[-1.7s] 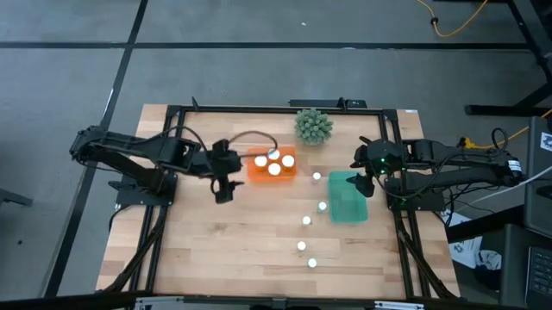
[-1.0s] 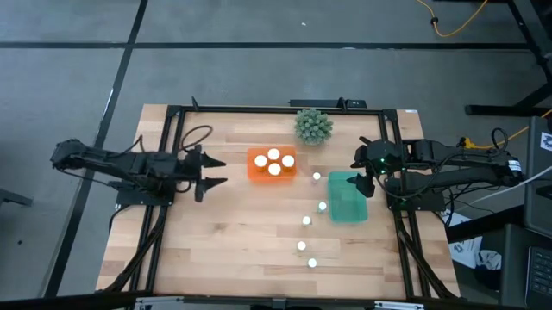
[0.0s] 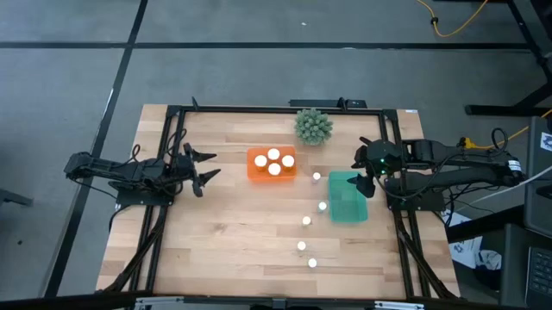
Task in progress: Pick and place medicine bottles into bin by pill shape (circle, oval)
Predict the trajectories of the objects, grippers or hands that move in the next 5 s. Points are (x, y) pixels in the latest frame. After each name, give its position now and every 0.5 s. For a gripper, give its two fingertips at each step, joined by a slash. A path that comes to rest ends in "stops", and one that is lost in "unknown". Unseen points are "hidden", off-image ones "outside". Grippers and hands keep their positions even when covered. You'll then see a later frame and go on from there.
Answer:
small white-capped bottle: (312, 263) (312, 263) (312, 263) (312, 263) (312, 263) (312, 263) (312, 263) hidden hidden hidden (353, 185)
robot's right gripper: (348, 181)/(352, 168) (348, 181)/(352, 169) (348, 183)/(351, 170) (332, 189)/(331, 173) (327, 226)/(318, 210) (328, 255)/(319, 239) (319, 270)/(309, 255) (316, 272)/(307, 258) (314, 269)/(308, 259) (317, 260)/(314, 253) (347, 193)/(350, 186)

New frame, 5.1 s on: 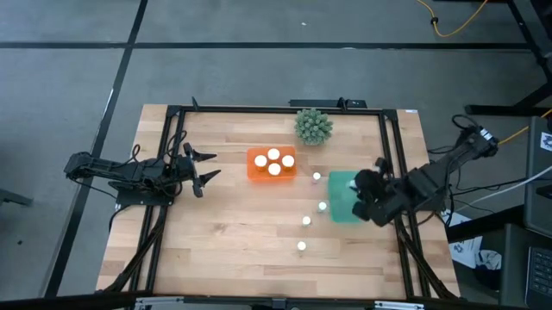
small white-capped bottle: (353, 185) (348, 195) (343, 205) hidden hidden hidden hidden hidden (342, 209) stops
robot's right gripper: (351, 187)/(354, 180) (347, 190)/(351, 186) (339, 209)/(341, 203) (339, 213)/(341, 206) (340, 213)/(344, 203) (328, 215)/(328, 202) (320, 195)/(323, 181) (317, 193)/(320, 177) (319, 212)/(317, 196) (322, 215)/(320, 200) (322, 212)/(321, 201)

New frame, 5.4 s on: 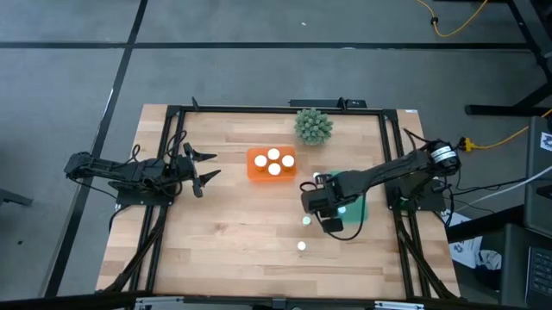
robot's right gripper: (321, 211)/(320, 205) (348, 198)/(349, 191) (353, 192)/(355, 186) (348, 185)/(350, 180) (346, 184)/(348, 179) (342, 183)/(345, 178) (341, 185)/(346, 177) (339, 177)/(345, 169) (312, 172)/(315, 162) (313, 171)/(316, 160) (315, 176)/(319, 162)

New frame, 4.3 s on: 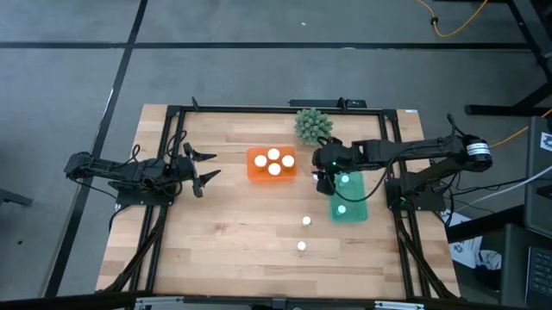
robot's right gripper: (312, 172)/(315, 162) (312, 170)/(317, 156) (319, 183)/(321, 168) (317, 187)/(318, 173) (314, 184)/(316, 174) (318, 183)/(319, 177) (345, 183)/(346, 177) (354, 186)/(356, 180) (355, 193)/(357, 188) (350, 189)/(352, 184) (349, 189)/(352, 182)

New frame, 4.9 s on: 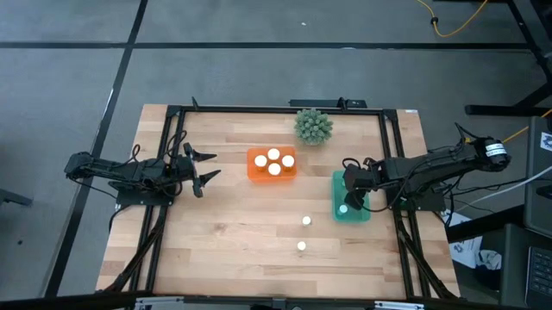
small white-capped bottle: (301, 246) (301, 246) (301, 246) (301, 246) (301, 246) (301, 246) hidden hidden hidden hidden (355, 203)
robot's right gripper: (349, 188)/(352, 182) (348, 190)/(353, 181) (341, 186)/(346, 176) (321, 225)/(319, 212) (319, 251)/(315, 239) (306, 251)/(302, 238) (302, 253)/(298, 240) (301, 251)/(298, 241) (312, 237)/(311, 229) (351, 196)/(354, 190) (352, 204)/(355, 198)

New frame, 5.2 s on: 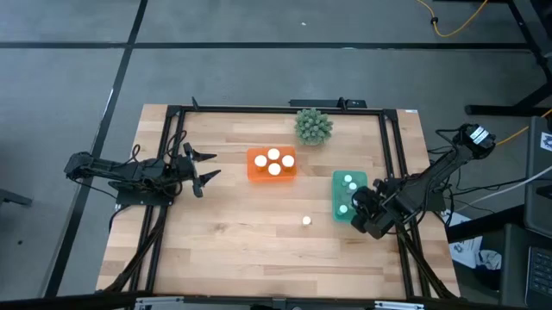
small white-capped bottle: (306, 221) (306, 221) (306, 221) (306, 221) (306, 221) (306, 221) (321, 209) (340, 193) (347, 191) stops
robot's right gripper: (352, 205)/(355, 200) (352, 209)/(357, 200) (335, 215)/(339, 203) (318, 224)/(319, 212) (307, 227)/(306, 215) (304, 226)/(304, 216) (305, 224)/(305, 218) (336, 194)/(338, 188) (344, 194)/(347, 188) stops

